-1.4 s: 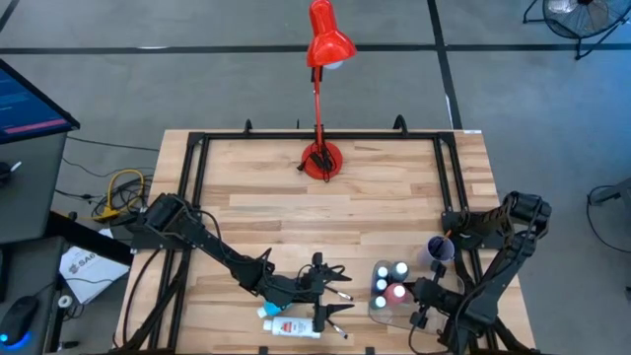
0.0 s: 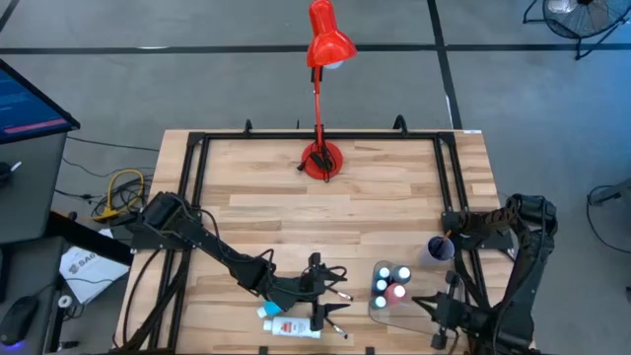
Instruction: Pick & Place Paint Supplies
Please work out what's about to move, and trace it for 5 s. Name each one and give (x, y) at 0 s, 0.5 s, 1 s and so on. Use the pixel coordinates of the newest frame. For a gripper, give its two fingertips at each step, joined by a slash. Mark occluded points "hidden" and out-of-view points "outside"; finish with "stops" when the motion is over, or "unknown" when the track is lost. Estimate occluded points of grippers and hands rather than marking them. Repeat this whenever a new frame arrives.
white paint bottle: (294, 327) (294, 327) (294, 327) (294, 327) (294, 327) (294, 327) (294, 327) (295, 333) (298, 340) (297, 335) (297, 331)
light blue paint bottle: (285, 299) (285, 299) (285, 299) (285, 299) (285, 299) (285, 299) (285, 299) (290, 304) (297, 310) (296, 306) (295, 304)
robot's left gripper: (348, 281)/(350, 304) (348, 274)/(351, 295) (349, 280)/(350, 303) (335, 275)/(336, 295) (329, 278)/(329, 294) (299, 270)/(299, 285) (266, 284)/(268, 297) (275, 287)/(278, 301) (281, 273)/(286, 291) (284, 328)/(281, 349) (298, 332)/(298, 353)
robot's right gripper: (412, 297)/(412, 297) (395, 292)/(395, 292) (386, 332)/(386, 332) (371, 353)/(370, 347) (363, 353)/(359, 327) (360, 350)/(356, 322) (351, 339)/(350, 312) (346, 325)/(347, 299) (345, 323)/(346, 298) (345, 332)/(344, 306) (345, 332)/(344, 306)

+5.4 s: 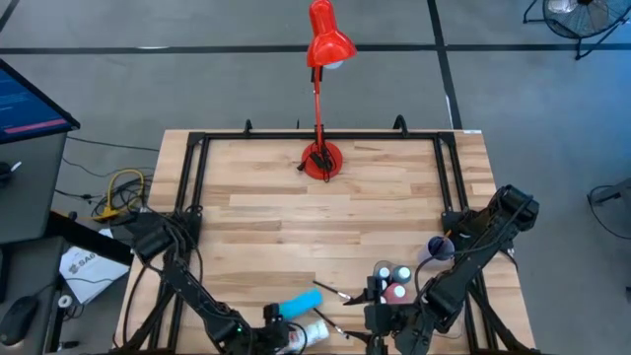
white paint bottle: (302, 337) (303, 337) (309, 329) (316, 322) (319, 323) (319, 323) (323, 327) (329, 332) (336, 348) (341, 353) (341, 351)
light blue paint bottle: (297, 306) (298, 297) (297, 293) (297, 297) stops
robot's left gripper: (295, 332)/(295, 353) (296, 326)/(297, 343) (302, 321)/(303, 336) (309, 313)/(310, 327) (315, 315)/(315, 329) (317, 315)/(318, 330) (314, 310)/(315, 326) (274, 263)/(279, 283) (306, 301)/(302, 322) (317, 331)/(309, 353) (333, 339)/outside
robot's right gripper: (345, 332)/(344, 306) (345, 332)/(344, 306) (336, 343)/(332, 318) (338, 342)/(334, 318) (334, 336)/(332, 312) (331, 340)/(329, 318) (328, 333)/(327, 318) (336, 344)/(335, 327) outside/(337, 338) outside/(344, 346) outside/(342, 342)

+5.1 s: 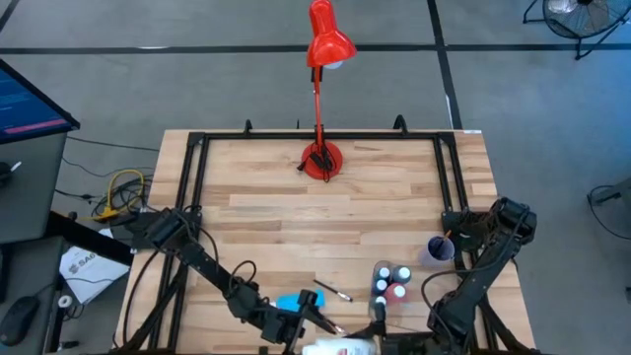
white paint bottle: (341, 350) (339, 344) (341, 332) (358, 319) (366, 308) (374, 297) (382, 286) (366, 309) (343, 304) (347, 307) (351, 310)
robot's left gripper: (334, 339)/outside (336, 339)/outside (330, 335)/(327, 351) (357, 314)/(356, 328) (379, 313)/(377, 327) (379, 295)/(378, 309) (385, 281)/(382, 294) (373, 300)/(369, 313) (349, 298)/(347, 311) (351, 294)/(349, 308) (360, 301)/(356, 314)
robot's right gripper: outside/(342, 341) (341, 352)/(340, 333) (352, 353)/(353, 328) (396, 340)/(397, 314) (396, 333)/(396, 309) outside/(398, 335) outside outside outside (385, 337)/(383, 316) (376, 318)/(377, 297)

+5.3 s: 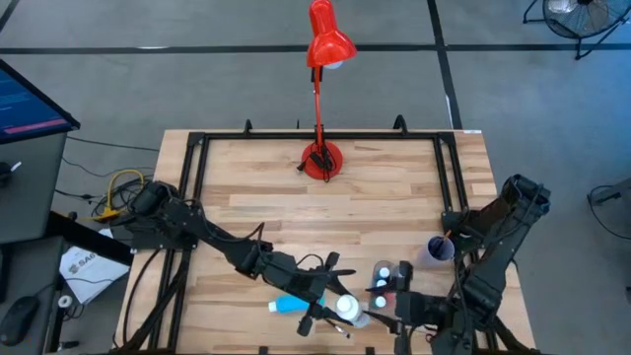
white paint bottle: (353, 312) (353, 310) (353, 309) (354, 310) (365, 309) (392, 308) (414, 310) (422, 304) (411, 295) (415, 291) (418, 289)
robot's left gripper: (360, 302)/(355, 315) (360, 301)/(356, 315) (360, 301)/(356, 314) (359, 300)/(355, 313) (359, 294)/(352, 315) (357, 282)/(353, 305) stops
robot's right gripper: (362, 308)/(364, 289) (356, 329)/(355, 302) (344, 325)/(344, 297) (345, 324)/(344, 305) (357, 322)/(357, 307) (381, 313)/(384, 299) (404, 315)/(407, 303) (412, 303)/(418, 293) (400, 291)/(408, 283) (409, 289)/(416, 281) (406, 286)/(414, 278)

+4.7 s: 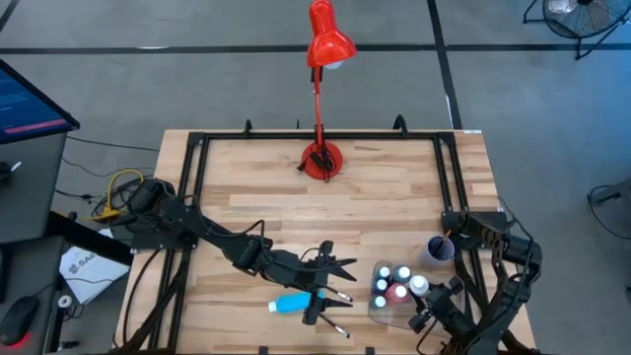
robot's right gripper: (409, 286)/(417, 279) (407, 286)/(414, 278) (408, 289)/(420, 277) (410, 293)/(423, 281) (409, 294)/(422, 282) (410, 295)/(424, 283) (413, 300)/(426, 287) (414, 300)/(427, 288) (418, 303)/(431, 292) (419, 296)/(433, 285) (418, 291)/(431, 280)

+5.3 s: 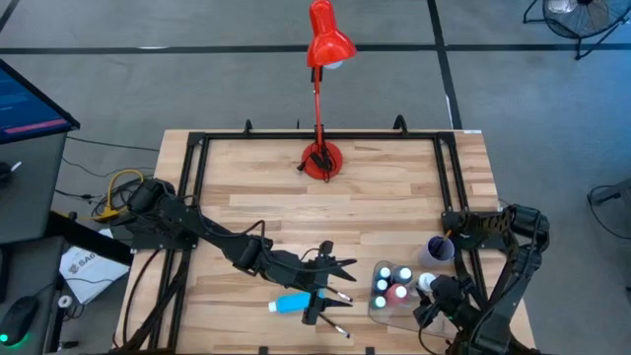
robot's right gripper: (417, 288)/(429, 278) (414, 285)/(427, 276) (413, 281)/(426, 272) (413, 287)/(426, 276) (414, 287)/(428, 276) (413, 295)/(430, 280) (425, 303)/(442, 288) (426, 296)/(440, 284) (425, 290)/(439, 279) (422, 286)/(437, 275) (427, 298)/(441, 286)

